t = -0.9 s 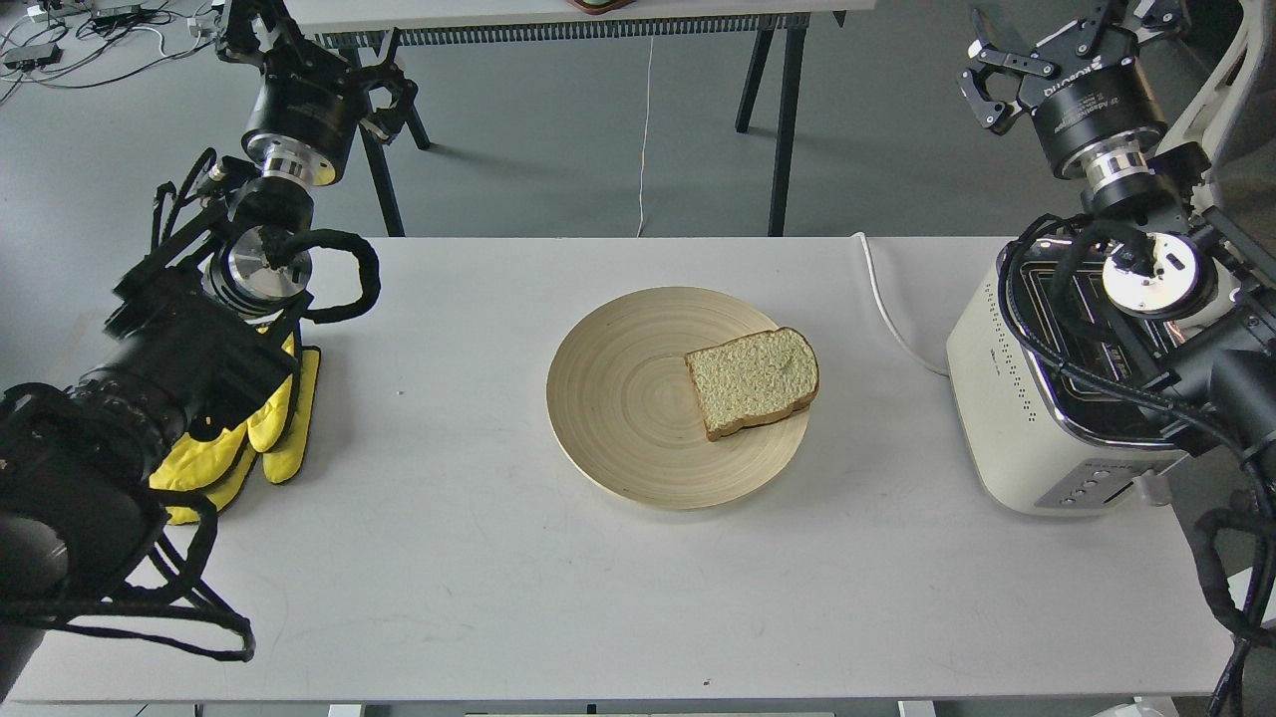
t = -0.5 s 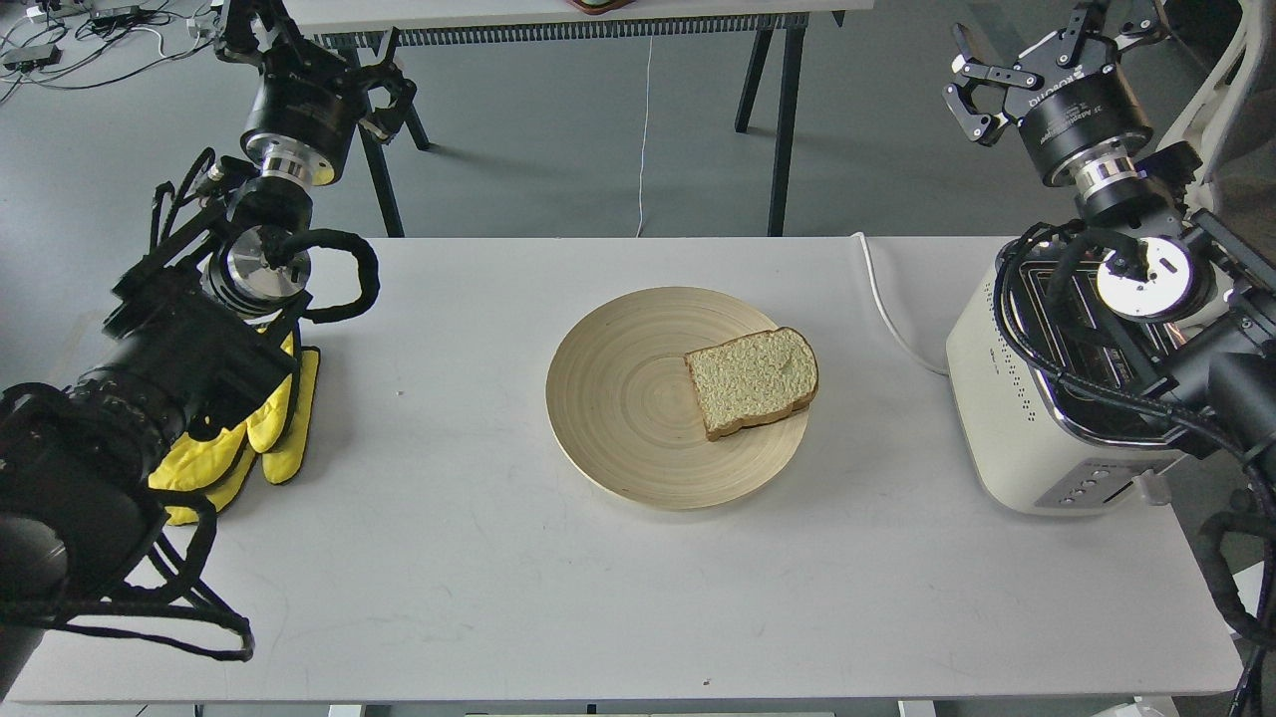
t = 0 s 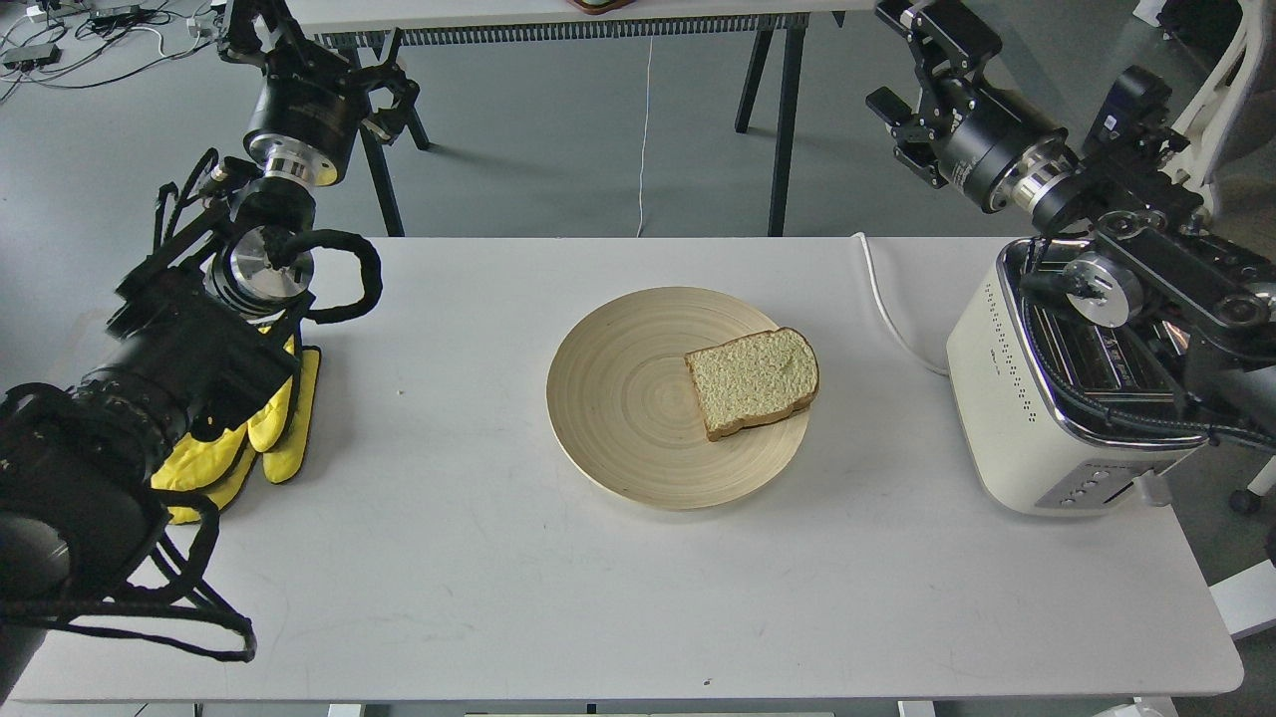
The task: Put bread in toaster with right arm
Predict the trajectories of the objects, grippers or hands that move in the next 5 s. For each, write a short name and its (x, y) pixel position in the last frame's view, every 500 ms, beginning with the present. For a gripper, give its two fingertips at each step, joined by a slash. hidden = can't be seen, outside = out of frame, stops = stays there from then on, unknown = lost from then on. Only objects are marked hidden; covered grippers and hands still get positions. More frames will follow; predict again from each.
slice of bread: (752, 380) (752, 380) (752, 380) (754, 380) (752, 380) (749, 380) (745, 371) (849, 247) (1055, 178) (1122, 240) (1142, 278)
robot's right gripper: (873, 31)/(876, 105) (811, 261)/(854, 279) (799, 327)/(841, 338) (793, 339)/(832, 350) (794, 349)/(825, 358) (802, 357)/(807, 358) (797, 349)/(797, 349) (921, 190)/(921, 191) (1149, 129)/(1150, 129) (1208, 189)/(1209, 189) (1226, 231)/(1227, 231)

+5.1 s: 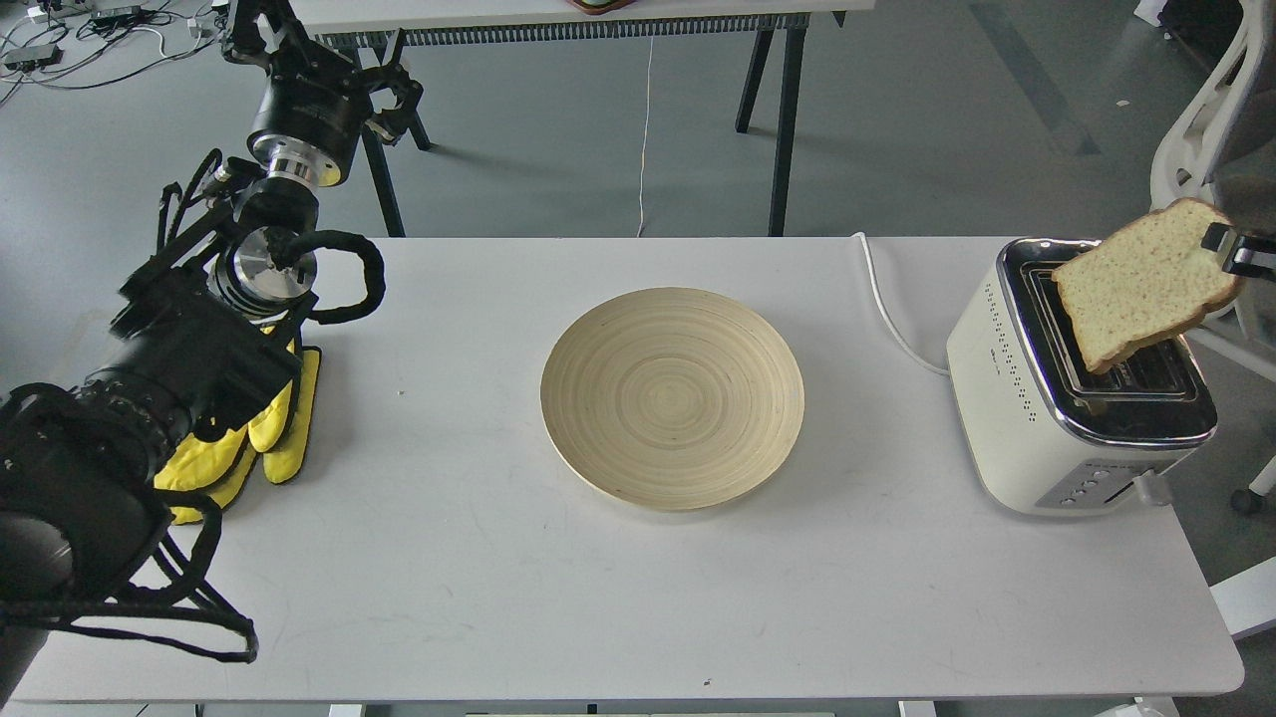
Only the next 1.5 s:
slice of bread: (1144, 283) (1128, 298) (1110, 311) (1093, 324)
robot's right gripper: (1225, 234)/(1226, 235) (1173, 259)/(1230, 266) (1082, 99)/(1145, 140) outside

